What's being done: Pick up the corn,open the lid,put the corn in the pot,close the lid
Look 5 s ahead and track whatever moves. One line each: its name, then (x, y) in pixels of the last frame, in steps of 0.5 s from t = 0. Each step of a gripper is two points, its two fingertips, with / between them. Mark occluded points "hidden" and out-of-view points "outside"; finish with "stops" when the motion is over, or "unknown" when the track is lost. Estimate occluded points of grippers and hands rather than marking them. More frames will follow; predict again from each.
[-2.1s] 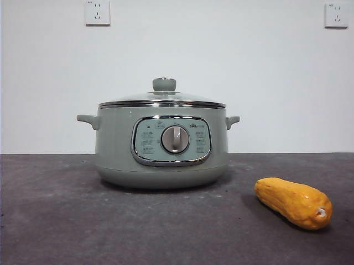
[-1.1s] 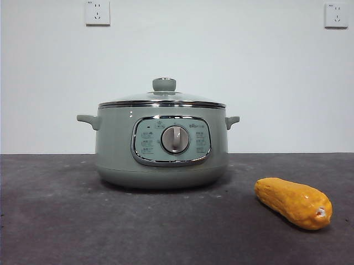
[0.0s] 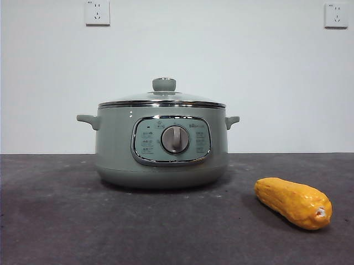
yellow corn cob: (294, 203) (294, 203) (294, 203) (295, 203) (304, 138) (324, 10) hidden hidden hidden hidden hidden
glass pot lid with knob: (163, 97) (163, 97) (163, 97) (163, 97) (163, 97) (163, 97) (163, 97) (163, 97) (163, 97) (161, 93) (124, 51)
left gripper: outside outside outside outside outside outside (149, 63)/(182, 54) (153, 88)/(185, 83) (153, 92)/(179, 90) (154, 86)/(174, 84) outside
right gripper: outside (300, 66)/(352, 96) (291, 114)/(337, 130) (276, 193)/(312, 187) (285, 144)/(314, 136) (303, 15)/(334, 12) outside outside outside outside outside

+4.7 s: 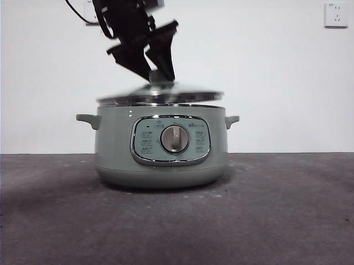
yellow corn cob: hidden hidden (191, 20) (178, 66) hidden hidden hidden hidden hidden hidden hidden
glass pot lid with knob: (160, 91) (102, 25) hidden hidden hidden hidden hidden hidden (108, 8) (147, 40) (160, 77)
left gripper: (153, 82)/(173, 81) outside outside outside outside outside outside outside outside (135, 28)/(158, 23) (151, 67)/(172, 63)
right gripper: outside outside (178, 19)/(201, 22) (166, 67)/(187, 67) (158, 115)/(178, 114) (156, 142)/(177, 140) (160, 112)/(182, 113) (178, 28)/(189, 30) outside outside outside

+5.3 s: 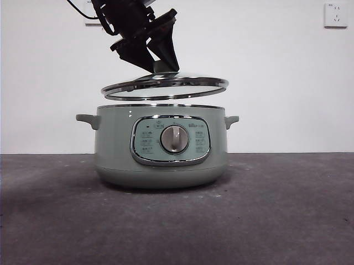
glass pot lid with knob: (165, 84) (163, 91) (162, 92) (162, 96) stops
left gripper: (157, 74)/(178, 71) (155, 83)/(176, 81) (154, 85)/(175, 82) (155, 89)/(176, 88) (155, 91)/(176, 90) (154, 91)/(177, 90) (150, 91)/(175, 87) (148, 90)/(172, 84) outside outside outside

